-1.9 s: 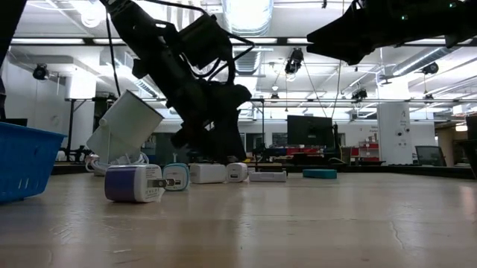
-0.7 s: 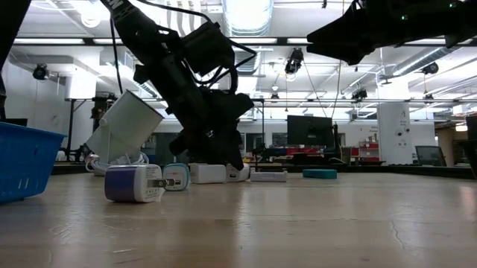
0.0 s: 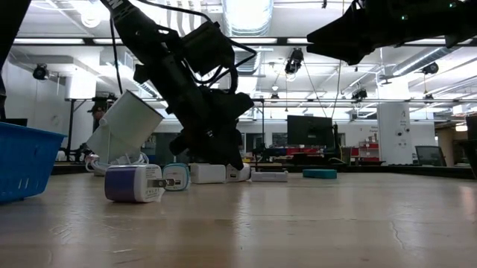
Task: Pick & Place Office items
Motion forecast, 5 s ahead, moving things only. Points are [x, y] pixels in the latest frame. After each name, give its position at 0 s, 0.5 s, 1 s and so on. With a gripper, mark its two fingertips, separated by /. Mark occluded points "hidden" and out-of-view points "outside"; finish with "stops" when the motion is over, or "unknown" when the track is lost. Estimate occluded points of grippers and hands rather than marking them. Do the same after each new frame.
white USB charger with black trim: [238, 172] [238, 169] [240, 147] [258, 126] [277, 106] [283, 138] [283, 171] [284, 176] [282, 177] [280, 179] [279, 179]
robot's left gripper: [231, 172]/[240, 169] [231, 168]/[240, 165] [235, 144]/[243, 139] [258, 105]/[262, 100] [271, 85]/[270, 79] [274, 142]/[272, 141] [270, 175]/[269, 177] [270, 177]/[269, 178] [271, 176]/[269, 177] [271, 177]/[268, 179] [272, 170]/[269, 170]

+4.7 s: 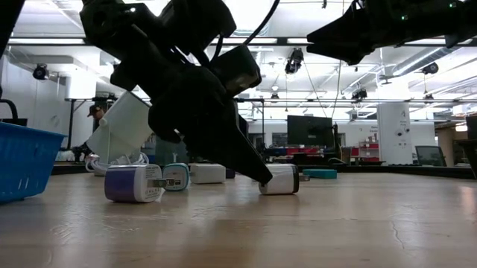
robot's left gripper: [271, 177]/[268, 178] [270, 138]/[267, 134] [224, 54]/[212, 43] [146, 44]/[126, 35] [131, 50]/[109, 40] stops
robot's right gripper: [305, 40]/[306, 50] [305, 40]/[306, 50] [305, 40]/[306, 50] [305, 40]/[305, 50] [305, 40]/[305, 50] [305, 40]/[305, 50] [305, 40]/[305, 50] [305, 39]/[305, 51] [297, 53]/[295, 64] [263, 88]/[258, 96] [254, 137]/[249, 140]

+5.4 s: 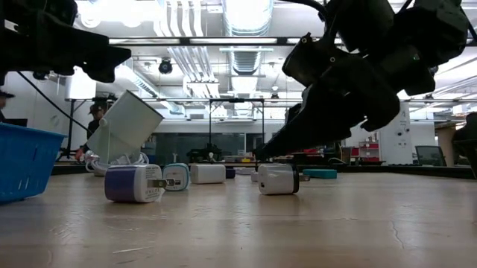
white USB charger with black trim: [279, 179] [279, 179] [279, 179] [279, 179] [279, 179] [280, 179] [280, 179] [275, 166] [279, 99] [318, 34] [351, 14]
robot's right gripper: [264, 155]/[259, 158] [274, 163]/[265, 165] [284, 176]/[274, 177] [273, 197]/[264, 193] [274, 197]/[265, 193] [271, 189]/[266, 187] [270, 189]/[266, 187] [264, 180]/[261, 179] [261, 100]/[260, 105] [306, 27]/[303, 40] [365, 11]/[363, 30]

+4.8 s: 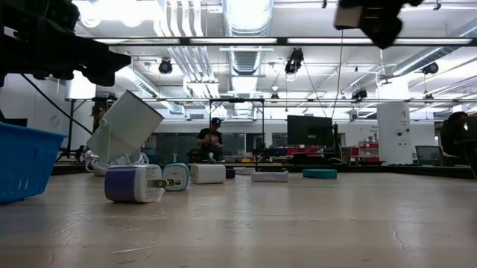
robot's right gripper: [340, 7]/[336, 24] [414, 37]/[414, 55] outside outside outside outside outside outside outside outside [382, 32]/[392, 46]

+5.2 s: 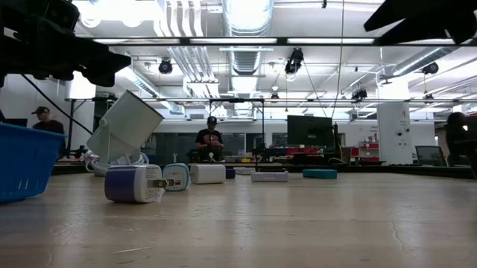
robot's right gripper: [365, 31]/[377, 44] [332, 63]/[349, 71] [276, 72]/[291, 78] [239, 82]/[248, 83] [239, 111]/[240, 114] [224, 149]/[221, 148] [220, 159]/[216, 157] [213, 164]/[208, 161] [207, 170]/[202, 168] stops

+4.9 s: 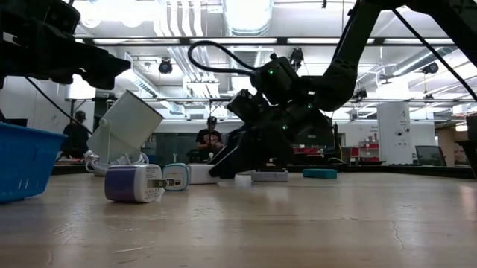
plain white rectangular charger: [203, 173] [203, 173] [203, 173] [202, 173] [201, 173] [201, 173] [199, 144] [231, 96] [278, 70] [326, 69] [388, 68]
robot's right gripper: [209, 173]/[204, 170] [207, 170]/[201, 167] [207, 170]/[201, 167] [206, 170]/[202, 168] [206, 172]/[203, 170] [206, 171]/[203, 169] [203, 139]/[201, 140] [234, 87]/[231, 92] [279, 59]/[276, 70] [319, 54]/[318, 68] [388, 55]/[389, 70]

